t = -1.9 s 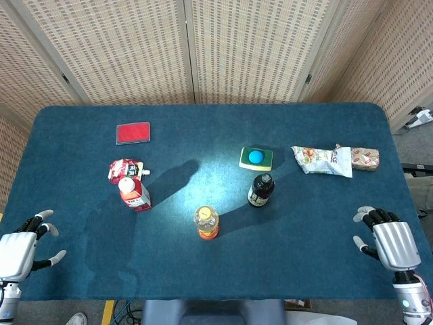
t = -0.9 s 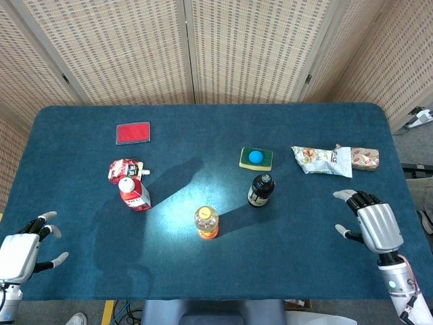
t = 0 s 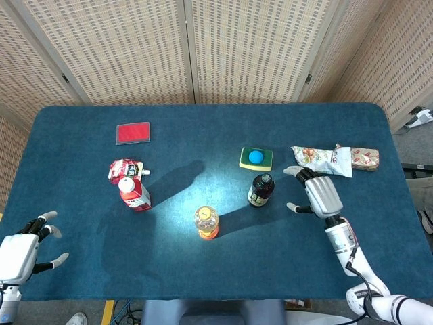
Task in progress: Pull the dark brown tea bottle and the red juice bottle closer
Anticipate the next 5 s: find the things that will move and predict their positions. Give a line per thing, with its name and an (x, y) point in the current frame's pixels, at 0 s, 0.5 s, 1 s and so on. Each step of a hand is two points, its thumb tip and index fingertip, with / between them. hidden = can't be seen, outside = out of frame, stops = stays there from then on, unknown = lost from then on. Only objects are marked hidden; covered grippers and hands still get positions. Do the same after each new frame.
dark brown tea bottle: (261, 190) (261, 190) (260, 190) (260, 190) (260, 192) (262, 193) (260, 207) (258, 216) (257, 219) stops
right robot hand: (287, 204)/(284, 171) (271, 204)/(267, 171) (266, 205)/(260, 173) (262, 204)/(258, 173) (257, 207)/(255, 175) (256, 204)/(256, 180) (255, 221)/(253, 194) (255, 230)/(251, 203) (254, 233)/(250, 204) (258, 235)/(252, 195) (277, 235)/(272, 192)

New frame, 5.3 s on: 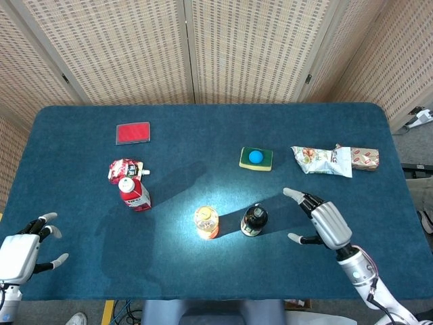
red juice bottle with white cap: (135, 194) (135, 194) (135, 194) (135, 194) (135, 194) (135, 194) (135, 194) (135, 194) (138, 199) (136, 205) (136, 214)
left robot hand: (68, 255)/(61, 237) (72, 254)/(66, 234) (77, 247)/(69, 219) (89, 230)/(76, 193) (107, 211)/(90, 174) (117, 207)/(102, 172) (131, 205)/(116, 171) (139, 204)/(128, 175) (145, 204)/(134, 180) (143, 211)/(134, 186) (144, 222)/(137, 197)
right robot hand: (289, 235)/(284, 191) (322, 237)/(319, 216) (342, 244)/(335, 240) (344, 251)/(335, 247) (343, 254)/(334, 253) (339, 255)/(331, 255) (339, 255)/(331, 256) stops

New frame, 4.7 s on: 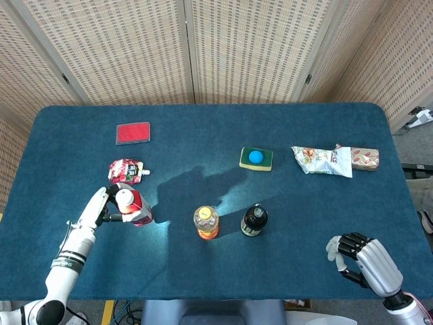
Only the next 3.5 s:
red juice bottle with white cap: (134, 207) (138, 219) (145, 219) stops
left robot hand: (142, 214)/(133, 188) (145, 227)/(139, 202) (152, 228)/(147, 204) (153, 230)/(147, 206) (153, 230)/(147, 206) (134, 236)/(126, 199) (110, 244)/(100, 198) (92, 253)/(83, 204)
right robot hand: (338, 257)/(329, 258) (338, 257)/(329, 259) (338, 257)/(329, 259) (337, 257)/(329, 258) (337, 257)/(329, 258) (339, 253)/(332, 254) (350, 245)/(343, 245) (364, 235)/(357, 234)

